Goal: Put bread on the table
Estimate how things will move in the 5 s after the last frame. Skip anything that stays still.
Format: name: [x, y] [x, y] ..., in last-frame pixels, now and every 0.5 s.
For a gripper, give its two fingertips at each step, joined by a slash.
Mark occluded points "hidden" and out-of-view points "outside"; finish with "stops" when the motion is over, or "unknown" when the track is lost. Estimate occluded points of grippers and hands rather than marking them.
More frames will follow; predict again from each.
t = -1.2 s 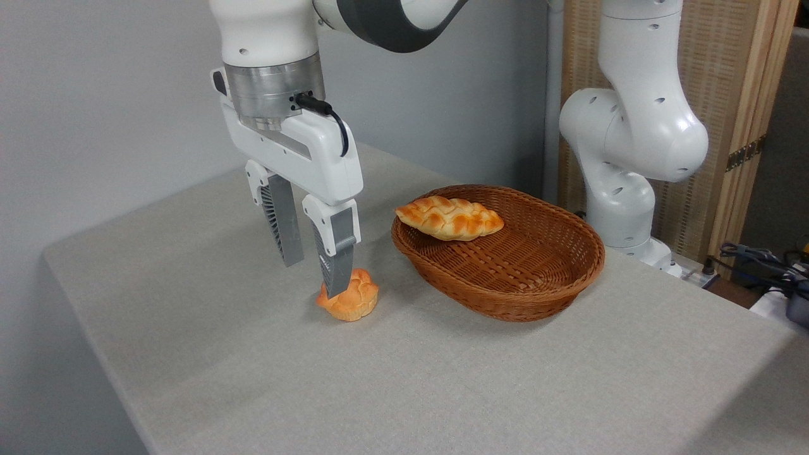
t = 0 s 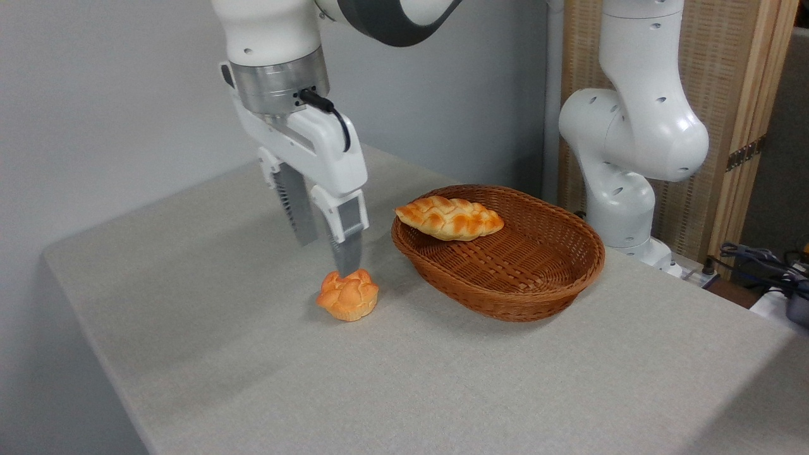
long braided bread: [450, 219] [450, 219] [450, 219] [450, 219] [450, 219] [450, 219] [450, 222] [451, 216] [436, 219] [399, 239] [379, 265]
robot gripper: [348, 274]/[307, 243] [405, 250]/[373, 216] [430, 234]/[417, 198] [442, 228]/[440, 191] [446, 231]/[450, 193] [447, 239]/[452, 201] [444, 238]/[449, 208] [447, 228]/[452, 201] [436, 229]/[439, 204] [402, 249]/[402, 226] [383, 274]/[382, 254]

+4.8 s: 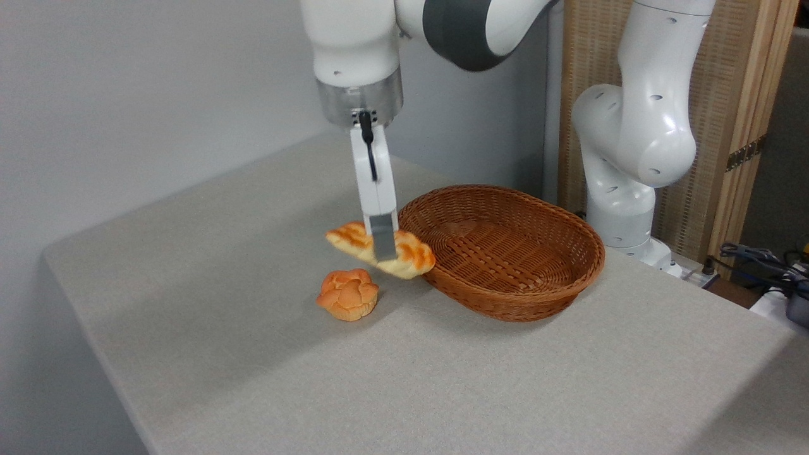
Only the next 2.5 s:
long braided bread: [382, 250] [377, 280] [372, 309] [365, 332] stops
robot gripper: [386, 259]/[384, 239] [381, 290]/[380, 268] [377, 320]/[376, 298] [374, 330]/[372, 289] [354, 283]/[349, 245] [344, 271]/[312, 236]

